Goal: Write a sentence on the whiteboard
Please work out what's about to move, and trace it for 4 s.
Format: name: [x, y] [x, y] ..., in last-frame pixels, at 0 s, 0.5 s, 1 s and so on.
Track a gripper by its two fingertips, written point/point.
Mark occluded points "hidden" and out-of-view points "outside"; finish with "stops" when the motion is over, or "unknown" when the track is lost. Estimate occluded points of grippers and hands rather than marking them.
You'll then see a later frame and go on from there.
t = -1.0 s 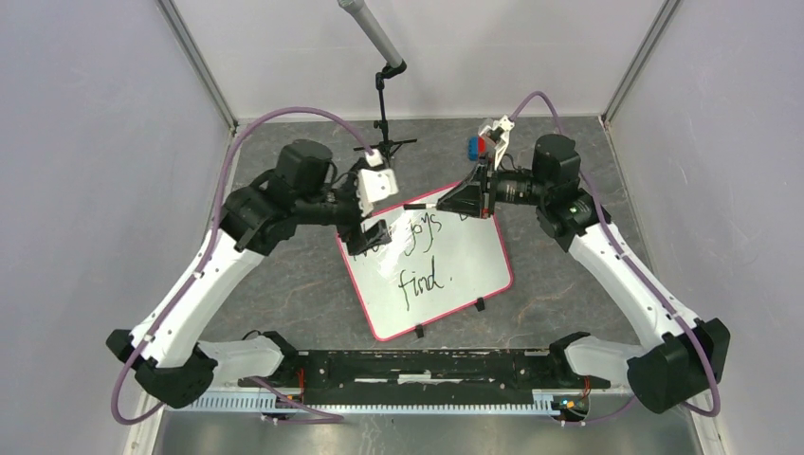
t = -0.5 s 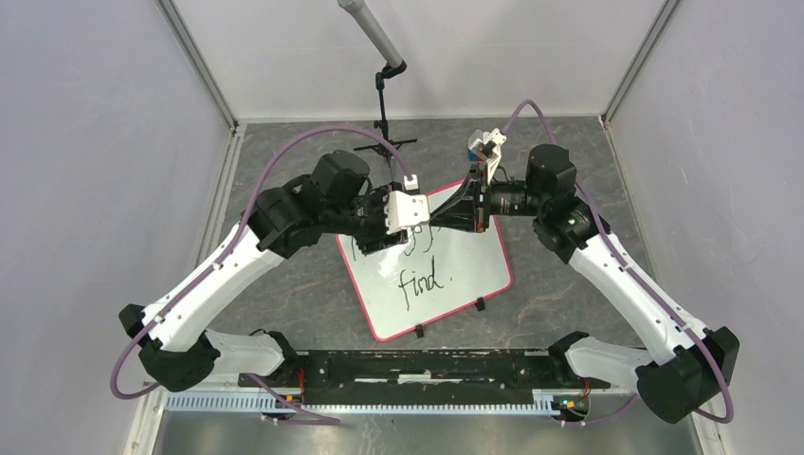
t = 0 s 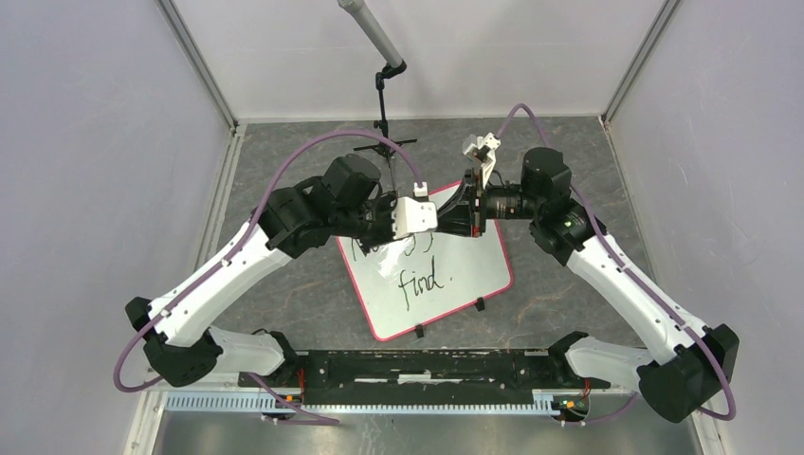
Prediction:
white marker with black cap: hidden [426, 231] [426, 202] [323, 173] [292, 238] [290, 255] stops
robot's left gripper: [405, 232]/[405, 235] [403, 246]/[403, 250] [403, 222]/[404, 225] [315, 199]/[317, 201] [281, 267]/[283, 268] [280, 282]/[284, 282] [275, 282]/[288, 283] [253, 240]/[283, 246] [244, 204]/[277, 204]
robot's right gripper: [425, 225]/[426, 223] [421, 235]/[421, 233] [434, 216]/[438, 200] [495, 172]/[513, 150] [524, 205]/[548, 189] [527, 215]/[552, 198] [525, 223]/[549, 205] [531, 211]/[556, 192] [574, 185]/[605, 171]

